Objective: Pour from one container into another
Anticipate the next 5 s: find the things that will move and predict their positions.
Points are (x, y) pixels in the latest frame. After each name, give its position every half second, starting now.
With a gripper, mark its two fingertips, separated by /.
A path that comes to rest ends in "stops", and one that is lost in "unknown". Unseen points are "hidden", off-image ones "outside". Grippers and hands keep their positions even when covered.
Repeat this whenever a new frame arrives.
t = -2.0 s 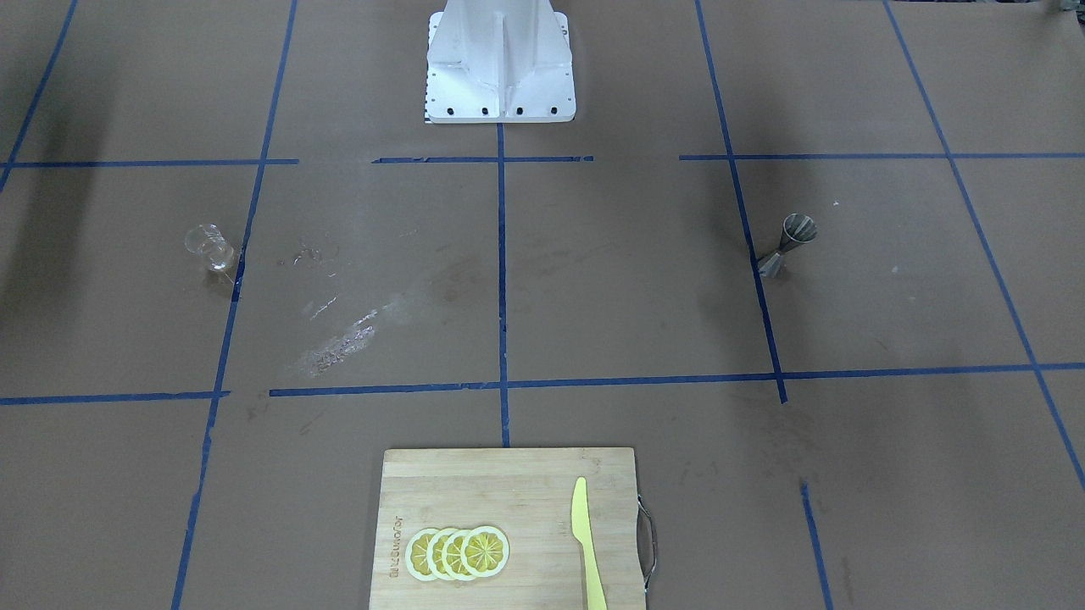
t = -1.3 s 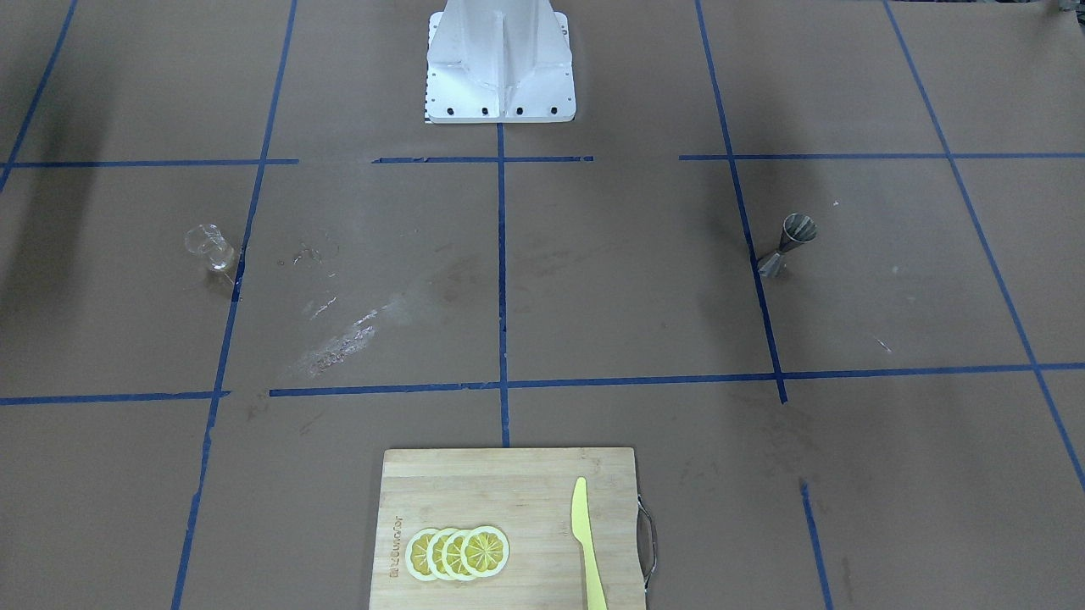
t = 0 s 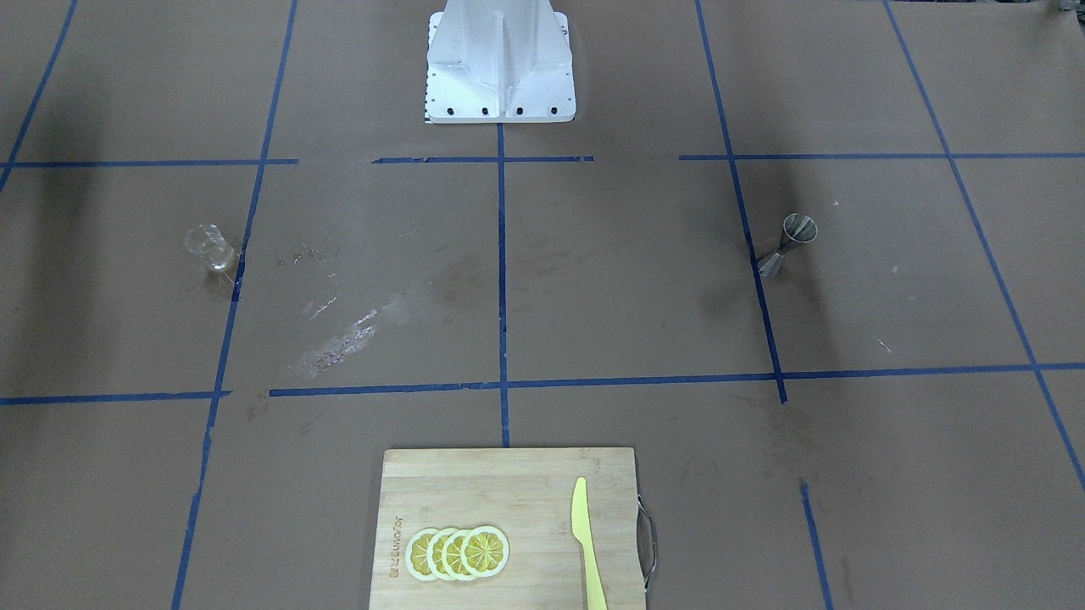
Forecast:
robot's left gripper: outside outside/(1044, 227) (984, 279)/(915, 250) (890, 262)/(824, 244) (836, 237)/(775, 223) (828, 242)/(769, 231) (817, 256)/(761, 247) (812, 261)/(764, 253) (804, 262)/(769, 257) stops

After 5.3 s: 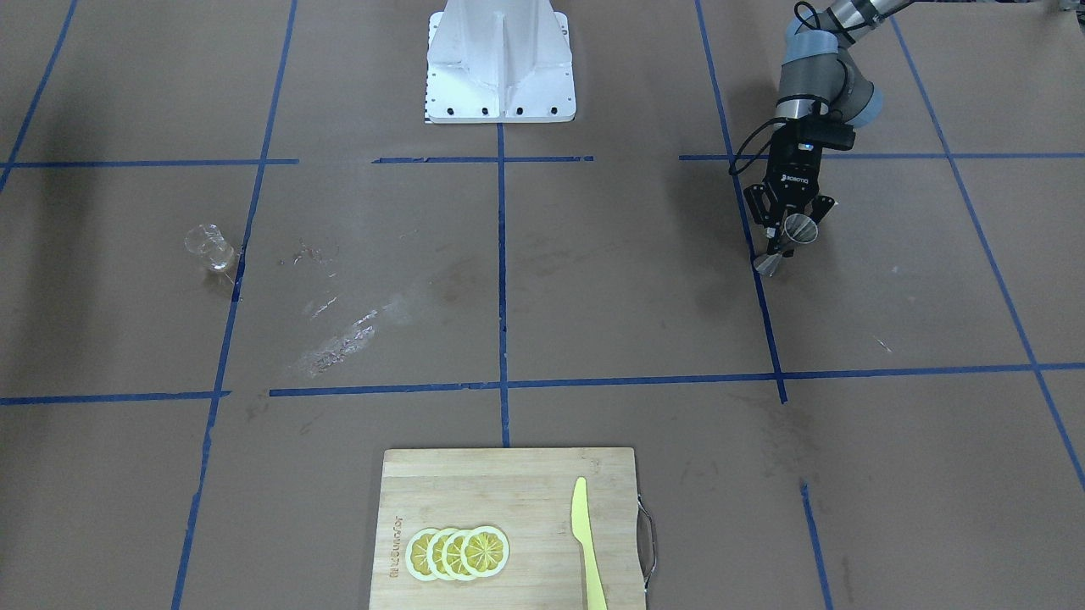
steel double-cone jigger: (787, 246) (787, 237) (787, 229) (761, 209) (726, 187) (672, 201) (619, 214) (561, 219) (505, 217) (473, 213) (476, 212)
robot's left gripper: (786, 258)/(773, 256) (785, 253)/(773, 250) (783, 247)/(771, 244) (761, 226)/(750, 221) (724, 204)/(713, 196) (698, 201)/(690, 191) (624, 227)/(619, 216) (559, 241)/(555, 229) (498, 238)/(495, 225) (462, 229)/(460, 216) (461, 228)/(459, 216)

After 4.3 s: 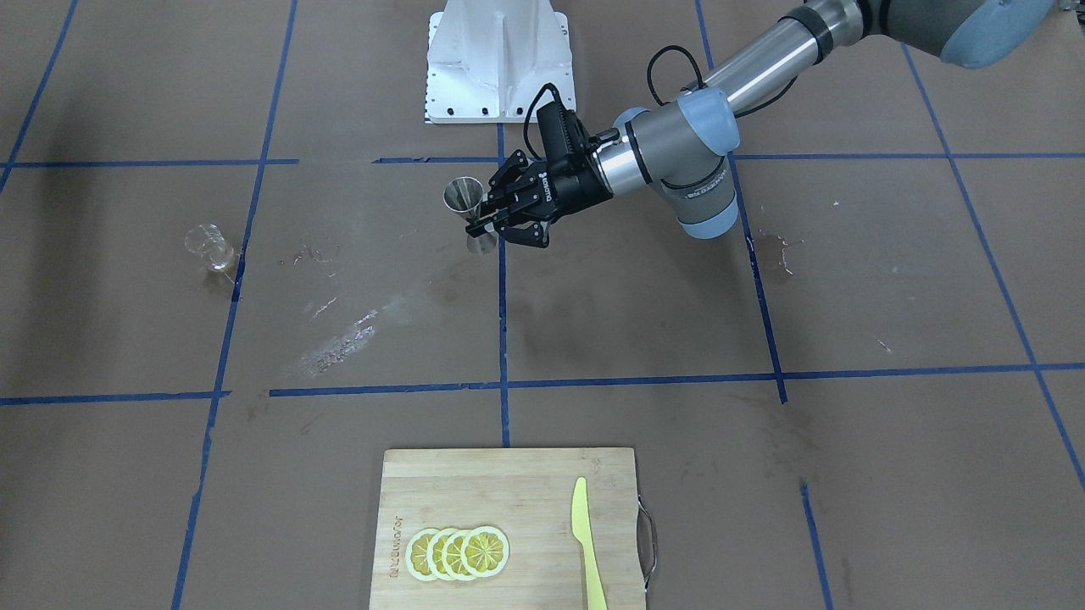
steel double-cone jigger: (471, 213) (475, 213) (479, 212) (486, 214) (493, 212) stops
robot's left gripper: (470, 232)/(468, 219) (459, 228)/(457, 215) (473, 230)/(471, 217) (484, 232)/(482, 220) (487, 232)/(485, 220) (495, 227)/(493, 215) stops
robot's right gripper: outside outside outside (37, 197)/outside (120, 226)/(49, 226) (184, 236)/(116, 232) (211, 237)/(143, 233) (220, 244)/(156, 239) (228, 255)/(166, 249) stops

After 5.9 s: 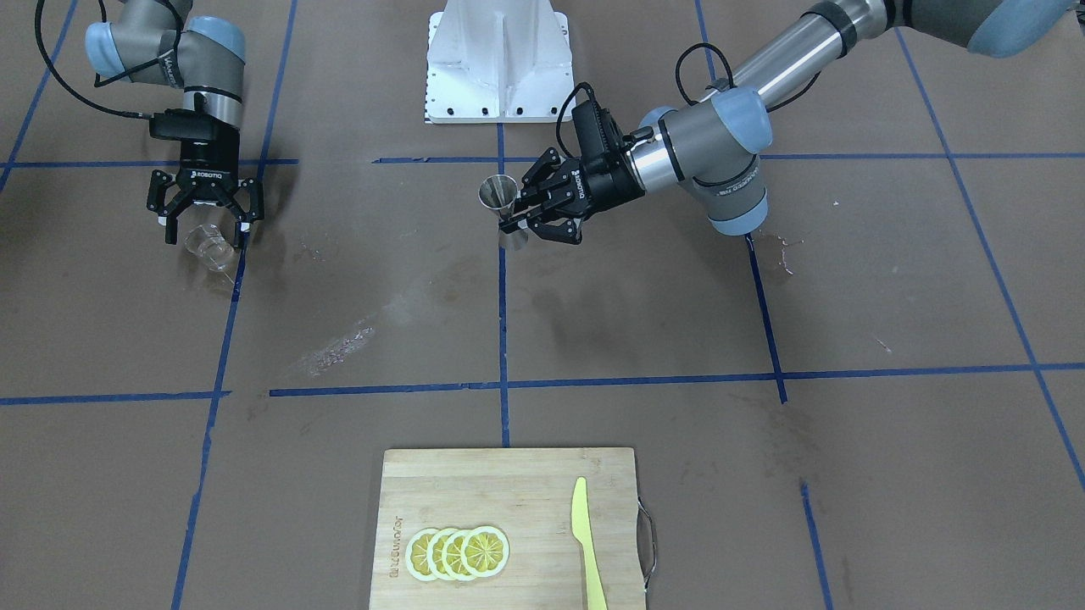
small clear glass cup: (212, 251) (212, 251) (212, 251) (212, 251) (213, 249) (208, 247) (197, 247) (215, 234) (240, 217) (285, 208) (334, 198)
robot's right gripper: (237, 251)/(175, 247) (240, 251)/(178, 247) (250, 257)/(191, 253) (243, 261)/(189, 257) (234, 264)/(196, 261) (228, 266)/(194, 263) (214, 271)/(177, 267) (208, 269)/(167, 264) (256, 248)/(211, 246) (306, 241)/(262, 239) (365, 235)/(323, 231)

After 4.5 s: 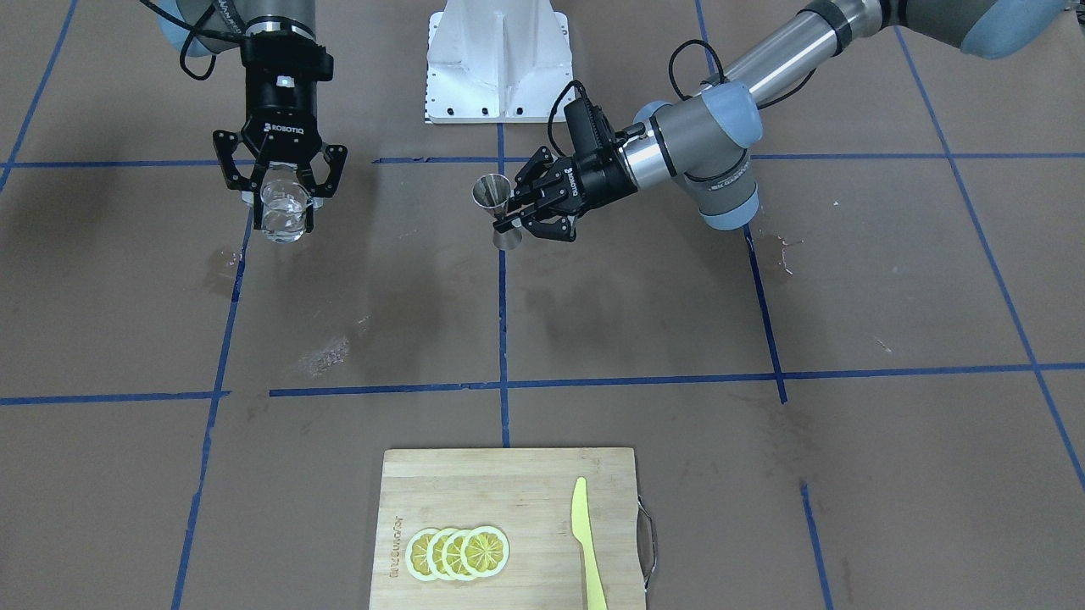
steel double-cone jigger: (498, 208) (492, 206) (485, 204) (482, 203) (480, 203) (478, 207) stops
small clear glass cup: (283, 208) (332, 199) (380, 189) (400, 182) (411, 177) (414, 176) (416, 176) (423, 174) stops
robot's left gripper: (496, 228)/(493, 215) (486, 224)/(483, 212) (482, 221)/(479, 210) (479, 221)/(476, 210) (477, 221)/(475, 209) stops
robot's right gripper: (304, 241)/(259, 239) (363, 235)/(321, 231) (401, 225)/(361, 219) (413, 218)/(376, 211) (422, 211)/(389, 204) (424, 210)/(392, 203) (423, 209)/(393, 202) (431, 205)/(402, 198) stops

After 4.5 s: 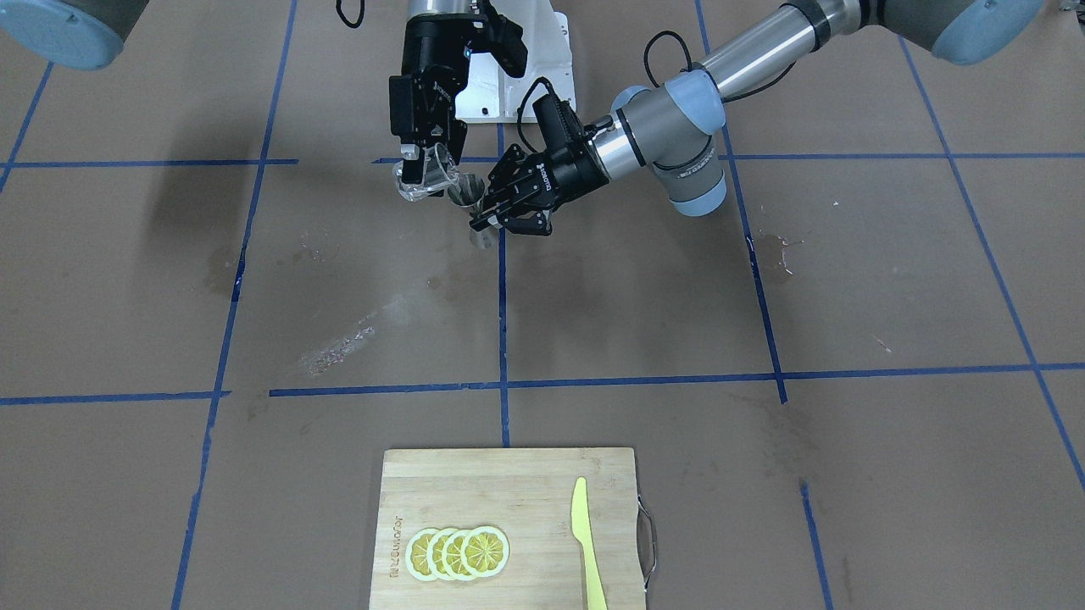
steel double-cone jigger: (473, 208) (473, 208) (473, 208) (473, 208) (473, 208) (473, 208) (473, 208) (474, 208) (482, 208) (524, 206) (566, 204)
small clear glass cup: (427, 173) (426, 172) (426, 171) (426, 171) (426, 170) (427, 169) (429, 167) (417, 180) (399, 195) (382, 204) (365, 214)
robot's left gripper: (472, 226)/(469, 215) (472, 226)/(469, 215) (472, 226)/(469, 215) (472, 226)/(469, 214) (472, 226)/(468, 214) (472, 225)/(468, 214) (472, 225)/(468, 213) (472, 226)/(469, 214) (475, 226)/(471, 215) (489, 224)/(486, 212) (551, 223)/(545, 211)
robot's right gripper: (431, 206)/(410, 197) (427, 206)/(411, 196) (426, 205)/(413, 195) (427, 204)/(415, 194) (426, 204)/(415, 194) (426, 205)/(417, 194) (432, 201)/(421, 189) (446, 201)/(427, 192) (405, 234)/(377, 228) (377, 252)/(346, 245) (371, 255)/(340, 248)

